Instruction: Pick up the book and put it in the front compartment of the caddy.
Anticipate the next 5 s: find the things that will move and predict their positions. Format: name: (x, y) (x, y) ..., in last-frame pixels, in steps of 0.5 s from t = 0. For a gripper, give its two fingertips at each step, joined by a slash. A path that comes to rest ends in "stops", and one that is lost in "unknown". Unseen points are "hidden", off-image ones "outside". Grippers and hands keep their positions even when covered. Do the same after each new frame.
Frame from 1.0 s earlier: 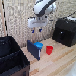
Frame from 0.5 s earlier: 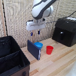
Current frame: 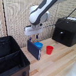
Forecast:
dark blue book: (34, 50) (34, 50) (34, 50) (34, 50) (34, 50) (36, 43) (38, 36) (38, 32) (37, 30) (36, 27) (31, 28)
gripper: (37, 38)/(31, 39) (36, 42)/(30, 44) (35, 46)/(29, 48) (34, 47)/(30, 48) (33, 47)/(32, 47) (35, 40)/(34, 40) (37, 32)/(36, 33) (39, 28)/(37, 28) (40, 25)/(38, 25) (39, 24)/(37, 24) (36, 24)/(34, 23)

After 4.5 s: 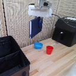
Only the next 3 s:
dark blue book: (36, 27) (31, 28) (27, 29) (22, 31) (18, 35) (13, 42) (9, 50)
gripper: (39, 24)/(37, 24) (36, 24)/(34, 23) (31, 24)/(29, 23) (28, 26)/(26, 26) (24, 29)/(22, 29) (21, 35)/(19, 34) (17, 41)/(15, 41)

